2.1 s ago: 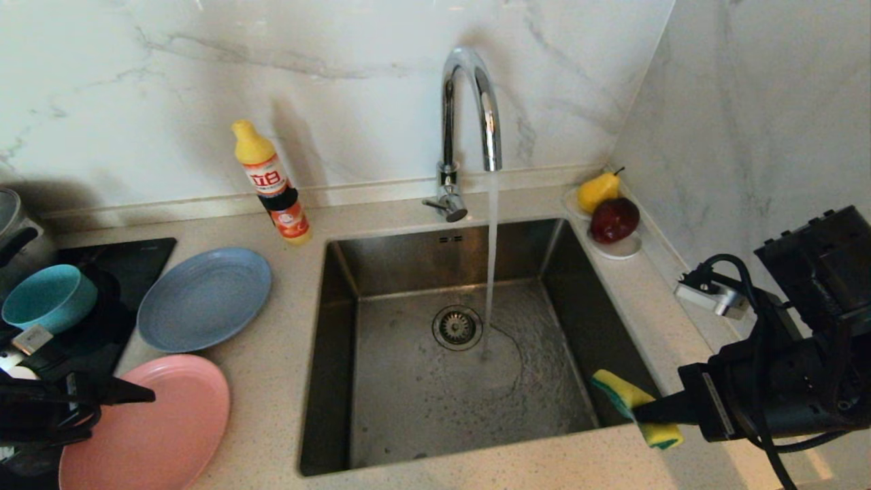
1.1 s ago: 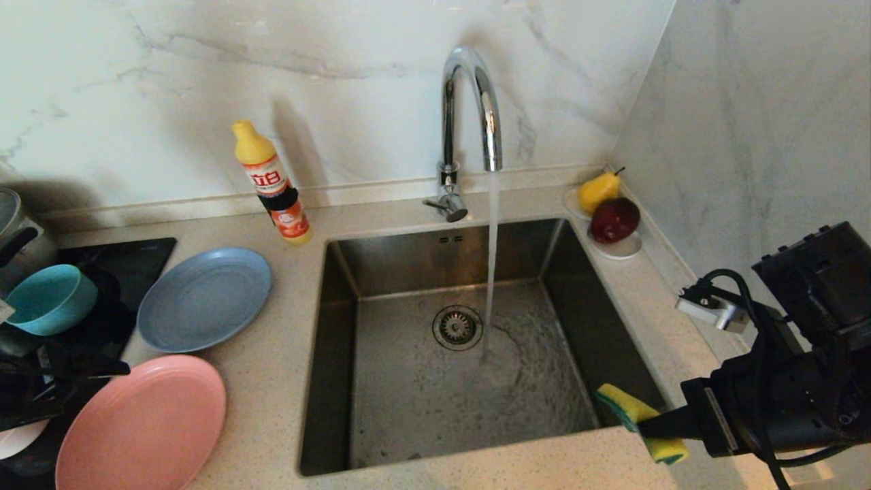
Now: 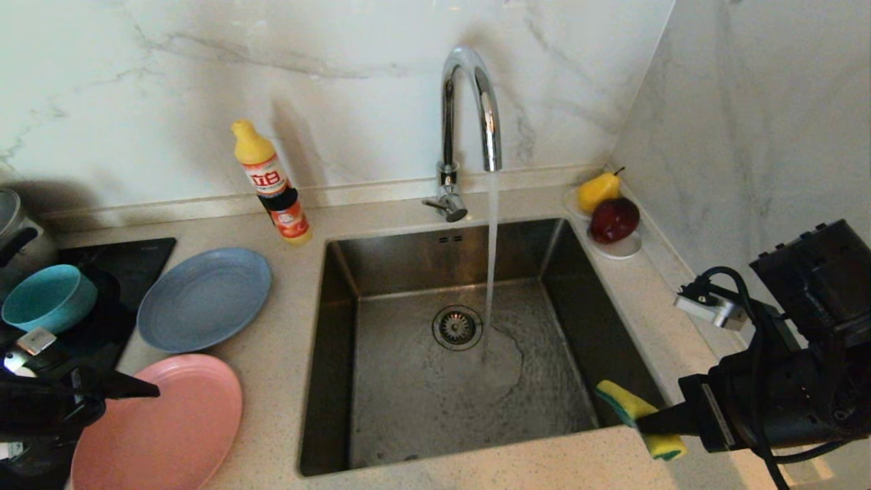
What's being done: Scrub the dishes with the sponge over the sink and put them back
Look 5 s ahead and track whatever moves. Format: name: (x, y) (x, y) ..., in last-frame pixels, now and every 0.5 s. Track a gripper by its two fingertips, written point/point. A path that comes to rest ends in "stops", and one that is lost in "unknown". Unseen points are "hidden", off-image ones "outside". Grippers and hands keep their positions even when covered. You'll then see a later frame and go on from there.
pink plate: (157, 430) (160, 429) (178, 423) (205, 411) (212, 403) (229, 389) (302, 343) (390, 319) (447, 326) (487, 331) (484, 331)
blue plate: (204, 299) (204, 299) (205, 297) (205, 284) (203, 264) stops
yellow and green sponge: (640, 421) (640, 419) (635, 415) (637, 417) (636, 414) (636, 417) (639, 416) (644, 420) (653, 421) (659, 422) (660, 423)
robot's left gripper: (93, 437)/(156, 391) (100, 438)/(162, 392) (114, 431)/(152, 404) (137, 418)/(137, 418) (138, 430)/(138, 429) (144, 407)/(144, 407) (220, 355)/(221, 355) (326, 323)/(327, 323) (398, 328)/(399, 328) (425, 325)/(426, 325) (426, 329)/(427, 328)
robot's right gripper: (644, 423)/(645, 423) (643, 420)/(644, 420) (640, 418)/(641, 418) (645, 422)/(646, 422) (638, 415)/(640, 415) (638, 419)/(639, 419) (643, 417)/(644, 417) (646, 421)/(647, 421) (658, 424)/(659, 424) stops

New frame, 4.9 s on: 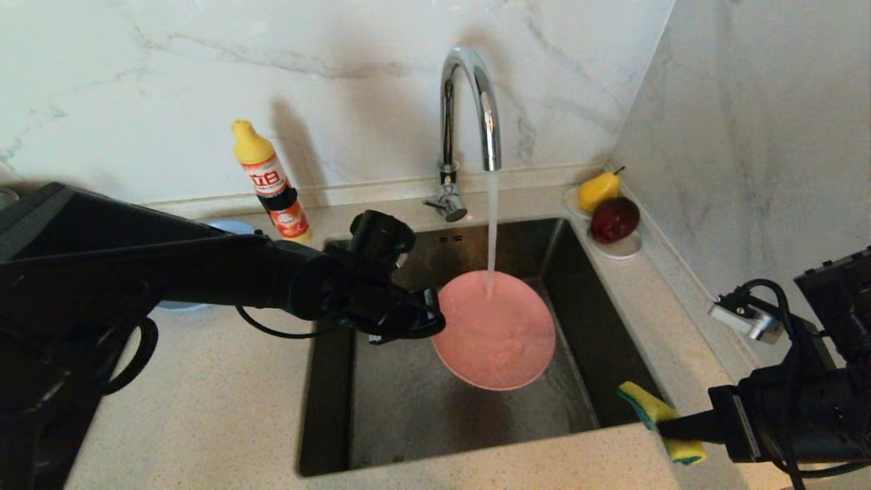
pink plate: (493, 331) (431, 331) (388, 286) (354, 239) (341, 230) (355, 267) (379, 366) (419, 397) (422, 406) stops
yellow and green sponge: (661, 423) (654, 424) (659, 440) (662, 451) (664, 456) (663, 453) (642, 445) (584, 446) (491, 443) (434, 439) (415, 430)
robot's left gripper: (431, 327)/(432, 327) (370, 322)/(371, 322) (318, 283)/(319, 283) (270, 238)/(271, 238) (248, 219)/(249, 219) (266, 253)/(267, 253) (301, 342)/(302, 342) (340, 363)/(340, 363) (344, 369)/(344, 369) stops
robot's right gripper: (665, 426)/(666, 426) (656, 427)/(657, 427) (661, 443)/(662, 443) (664, 451)/(665, 451) (665, 456)/(666, 456) (666, 453)/(667, 453) (646, 449)/(647, 449) (586, 450)/(586, 449) (491, 439)/(492, 439) (429, 443)/(431, 442) (418, 434)/(420, 434)

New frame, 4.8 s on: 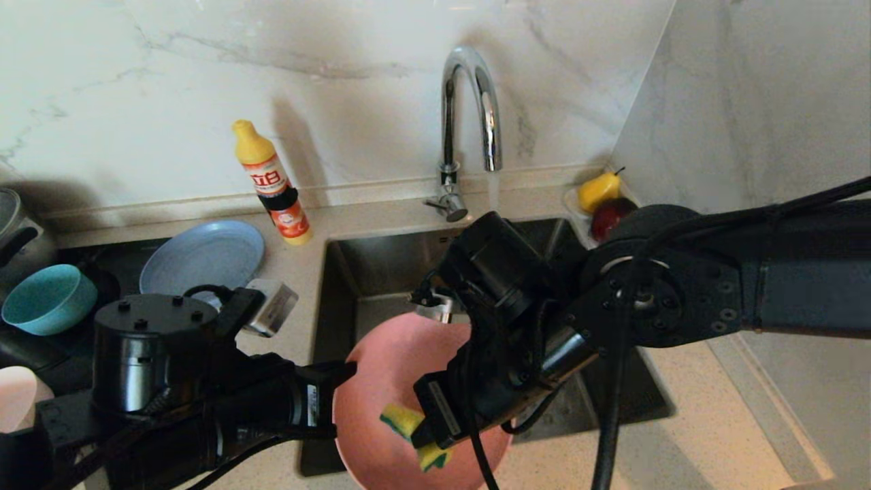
yellow and green sponge: (415, 436) (414, 421) (418, 400) (447, 408) (450, 424) (424, 427) (423, 397) (456, 381) (450, 417) (415, 437) (414, 408)
robot's left gripper: (349, 366)/(350, 366) (349, 373)/(349, 373) (348, 377)/(349, 377) (348, 371)/(348, 371) (347, 365)/(348, 365) (346, 375)/(346, 375) (345, 377)/(346, 377) (344, 370)/(345, 370) (345, 361)/(346, 361) (344, 367)/(345, 367) (341, 383)/(342, 383)
robot's right gripper: (420, 435)/(422, 434) (414, 416)/(416, 416) (427, 388)/(429, 388) (457, 382)/(458, 381) (466, 420)/(467, 419) (424, 421)/(425, 421) (429, 389)/(430, 389) (463, 358)/(464, 358) (464, 411)/(465, 410) (414, 427)/(415, 426) (421, 400)/(422, 400)

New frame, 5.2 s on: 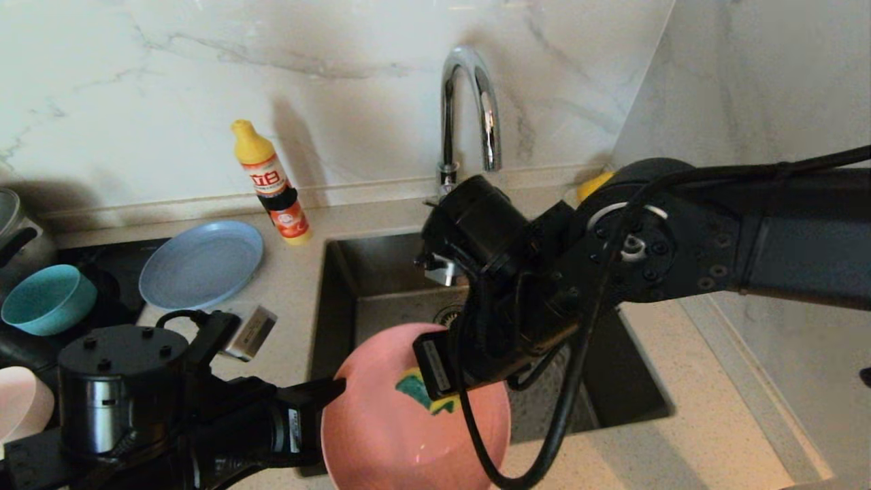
pink plate: (416, 418) (424, 390) (444, 369) (470, 359) (489, 352) (501, 334) (492, 334) (445, 323) (365, 295) (328, 279) (316, 249)
yellow and green sponge: (427, 388) (498, 343) (603, 307) (671, 315) (683, 339) (679, 360) (674, 373) (679, 391) (677, 403) (664, 404) (657, 410)
robot's left gripper: (338, 383)/(339, 383) (341, 367)/(341, 367) (372, 340)/(373, 340) (408, 335)/(408, 335) (431, 331)/(432, 331) (444, 312)/(445, 312) (438, 313)/(439, 313) (389, 305)/(390, 305) (298, 277)/(299, 277) (262, 255)/(263, 255) (251, 221)/(252, 222)
robot's right gripper: (436, 384)/(437, 384) (483, 372)/(485, 371) (615, 294)/(617, 294) (683, 319)/(684, 319) (687, 340)/(688, 340) (682, 360)/(683, 361) (679, 375)/(680, 375) (685, 393)/(686, 393) (680, 404)/(681, 404) (669, 406)/(670, 407) (660, 410)/(661, 410)

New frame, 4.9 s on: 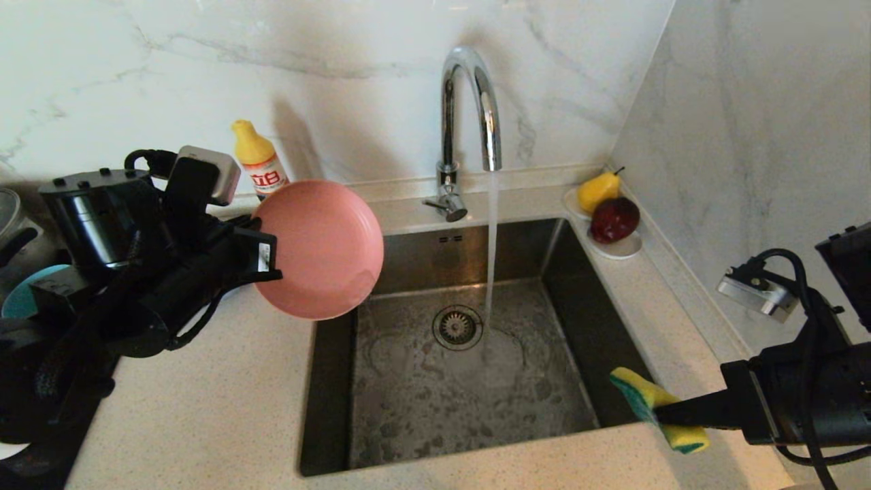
pink plate: (316, 249) (317, 251) (304, 274) (267, 314) (219, 360) (188, 383) (177, 380) (171, 377) stops
yellow and green sponge: (657, 410) (651, 410) (649, 412) (645, 415) (639, 416) (633, 416) (629, 416) (622, 414) (617, 413) (619, 416) (624, 420)
robot's left gripper: (251, 222)/(252, 222) (250, 221)/(252, 221) (238, 249)/(239, 249) (167, 301)/(168, 301) (107, 376)/(108, 376) (103, 400)/(104, 399) (95, 389)/(96, 388) (94, 390)/(95, 390) (94, 392)/(101, 387) (69, 389)/(110, 361) (33, 314)/(65, 293)
robot's right gripper: (662, 412)/(663, 412) (654, 411)/(655, 411) (653, 413)/(655, 413) (651, 413)/(652, 413) (640, 416)/(641, 416) (637, 418)/(638, 418) (633, 419)/(634, 419) (625, 415)/(626, 415) (621, 413)/(623, 414) (624, 416)/(625, 416) (629, 424)/(630, 424)

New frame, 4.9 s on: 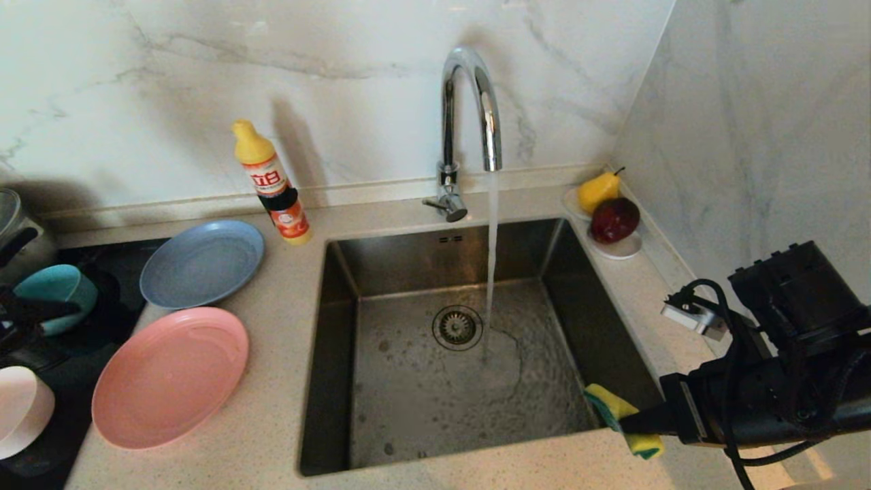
yellow and green sponge: (623, 421) (629, 420) (630, 419) (632, 417) (638, 416) (643, 411) (658, 405) (705, 405) (724, 415) (734, 426) (708, 408)
robot's left gripper: (38, 331)/(74, 307) (83, 208)/(84, 208) (141, 148)/(142, 148) (104, 221)/(105, 221) (5, 435)/(6, 435) outside outside stops
robot's right gripper: (628, 423)/(629, 423) (635, 422)/(636, 422) (635, 422)/(636, 422) (636, 420)/(637, 420) (641, 420)/(643, 421) (646, 413)/(647, 413) (659, 411)/(660, 411) (708, 408)/(709, 408) (769, 444)/(770, 444) (753, 442)/(754, 441) (714, 419)/(716, 418)

